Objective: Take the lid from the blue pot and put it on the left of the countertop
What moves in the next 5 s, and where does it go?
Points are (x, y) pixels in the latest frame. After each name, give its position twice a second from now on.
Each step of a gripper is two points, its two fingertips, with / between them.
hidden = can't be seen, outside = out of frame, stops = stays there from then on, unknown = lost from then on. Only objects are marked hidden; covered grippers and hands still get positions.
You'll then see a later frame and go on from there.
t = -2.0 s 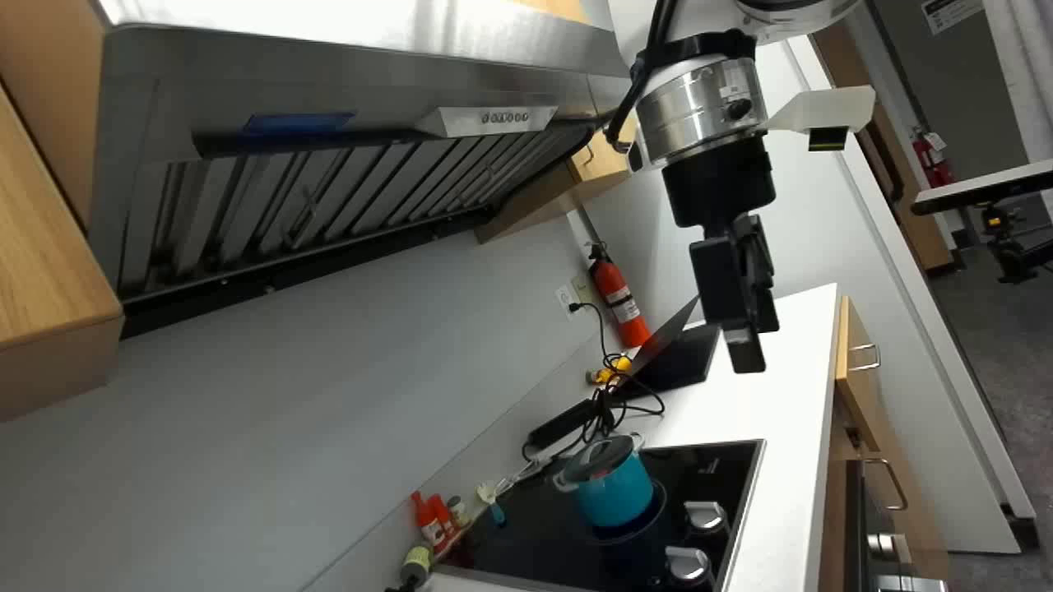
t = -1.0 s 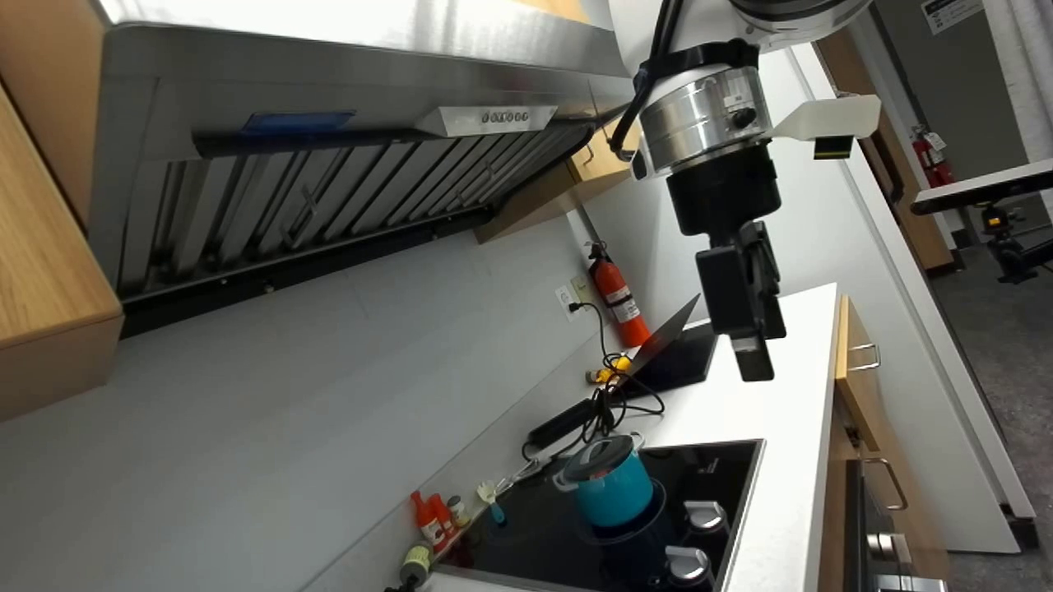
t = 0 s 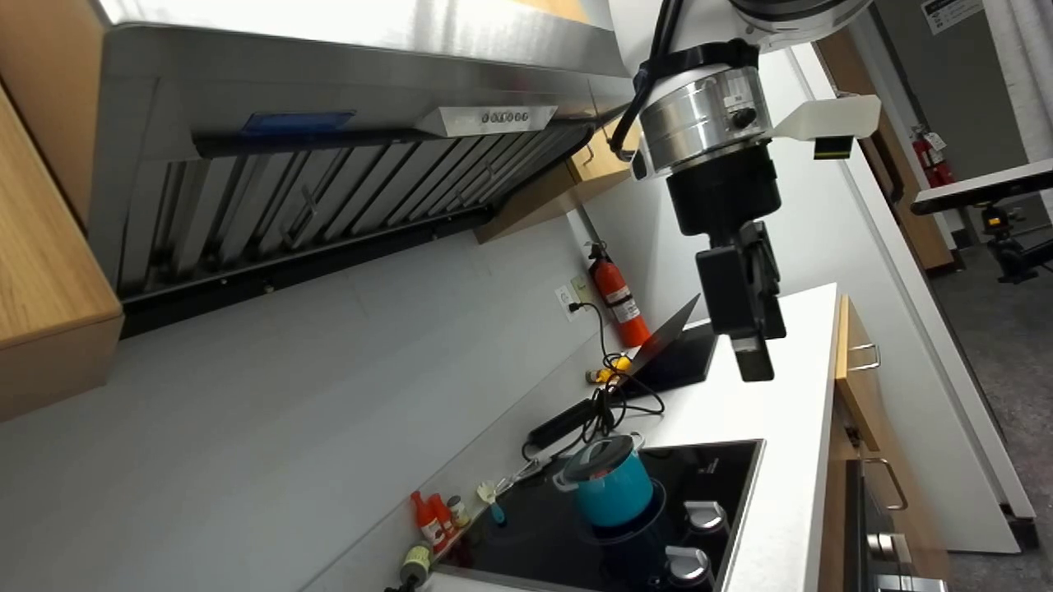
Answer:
gripper: (772, 337)/(759, 376) (778, 345)/(766, 386) (814, 385)/(810, 435) (788, 413)/(783, 463) (743, 399)/(743, 454) (721, 401)/(722, 457) (723, 402)/(723, 458) (699, 411)/(693, 465) (652, 400)/(640, 446) (627, 400)/(614, 448) (618, 408)/(608, 458)

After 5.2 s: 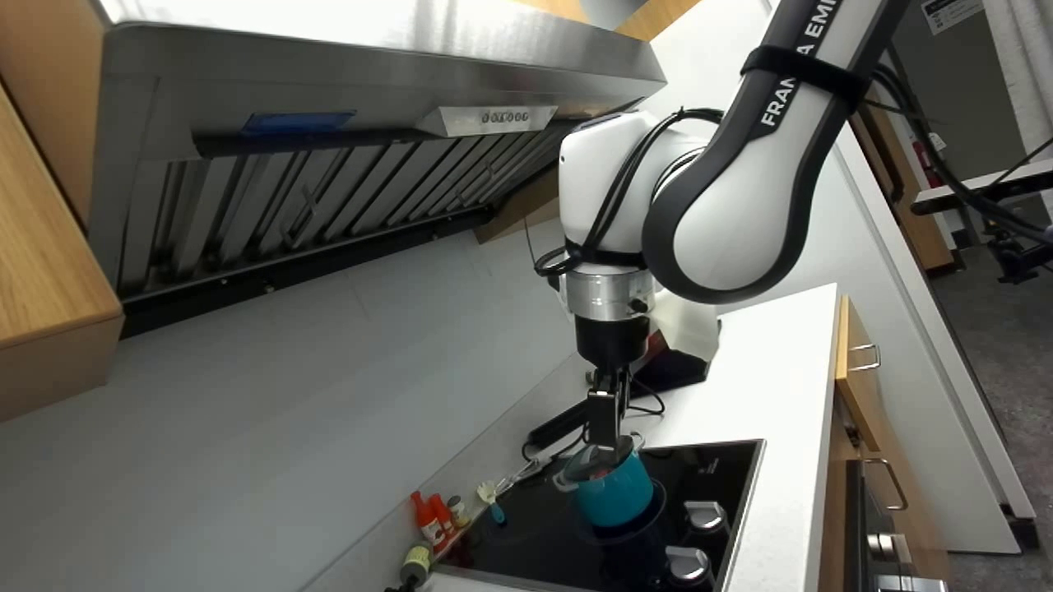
gripper: (619, 409)/(609, 459) (632, 410)/(619, 458) (623, 404)/(600, 445) (610, 414)/(577, 453) (598, 427)/(559, 465) (611, 424)/(570, 458) (615, 432)/(575, 467) (601, 444)/(583, 460) (590, 453)/(590, 454) stops

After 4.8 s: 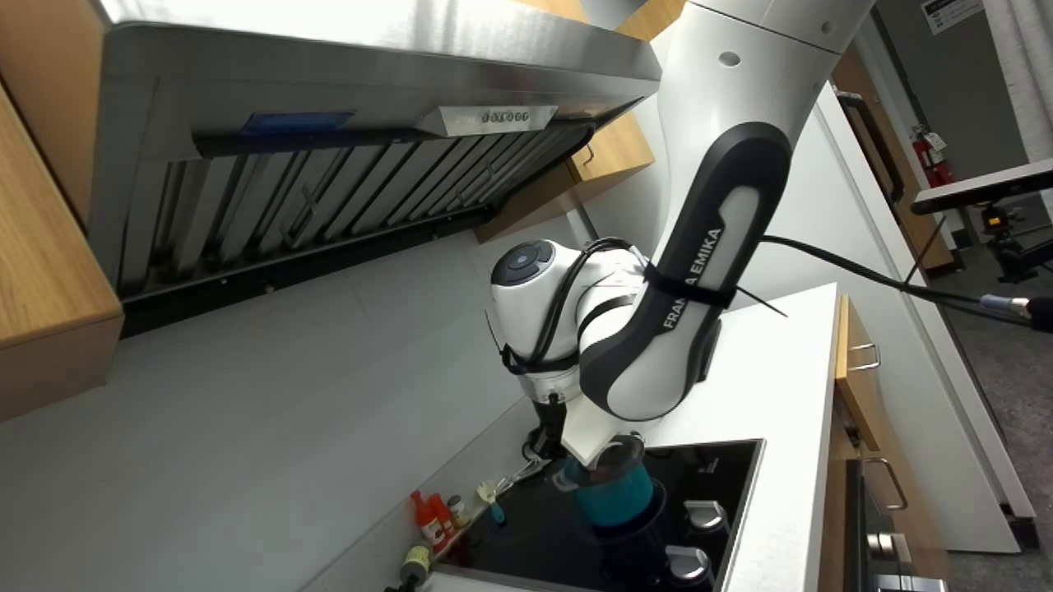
glass pot lid: (609, 459) (624, 450) (639, 461) (649, 471) (652, 472) (652, 472) (652, 472) (652, 472) (643, 470) (627, 471) (628, 474)
gripper: (577, 454)/(577, 454) (604, 441)/(604, 441) (628, 426)/(628, 426) (640, 423)/(640, 424) (647, 414)/(629, 442) (659, 410)/(628, 461) (677, 418)/(646, 469) (681, 435)/(649, 483) (671, 439)/(639, 485) (656, 468)/(634, 500) (653, 474)/(647, 484)

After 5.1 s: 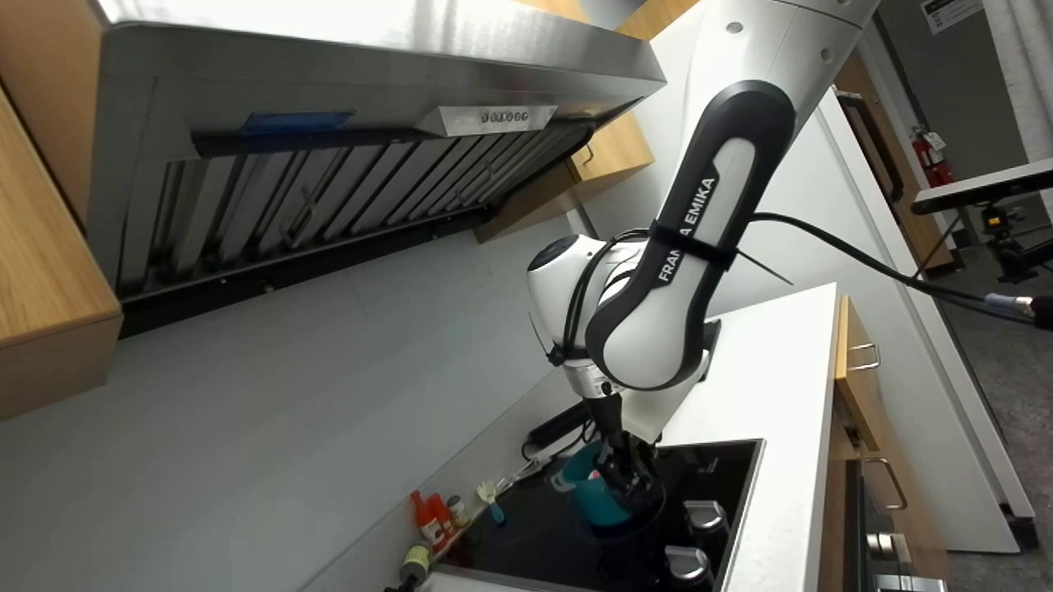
glass pot lid: (630, 475) (613, 484) (576, 525) (564, 589) hidden hidden hidden hidden hidden hidden hidden
gripper: (653, 475)/(647, 484) (637, 487)/(631, 497) (602, 519)/(598, 531) outside outside outside outside outside (575, 528)/outside (624, 478)/(616, 544) (659, 440)/(649, 501)

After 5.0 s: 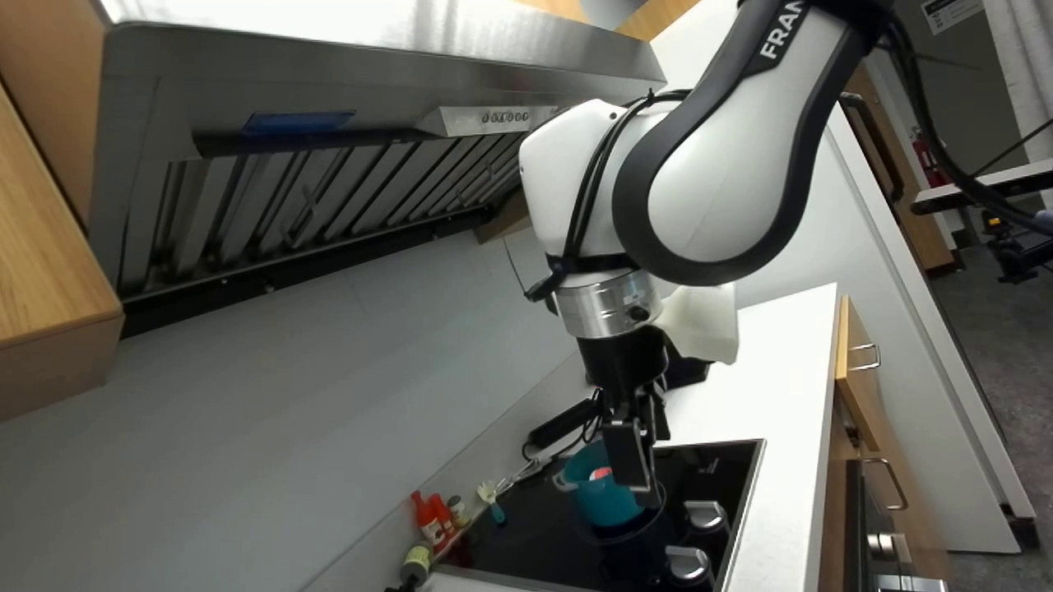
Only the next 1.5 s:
gripper: (659, 440)/(649, 501) (688, 386)/(674, 442) (708, 345)/(686, 396) (712, 309)/(688, 355)

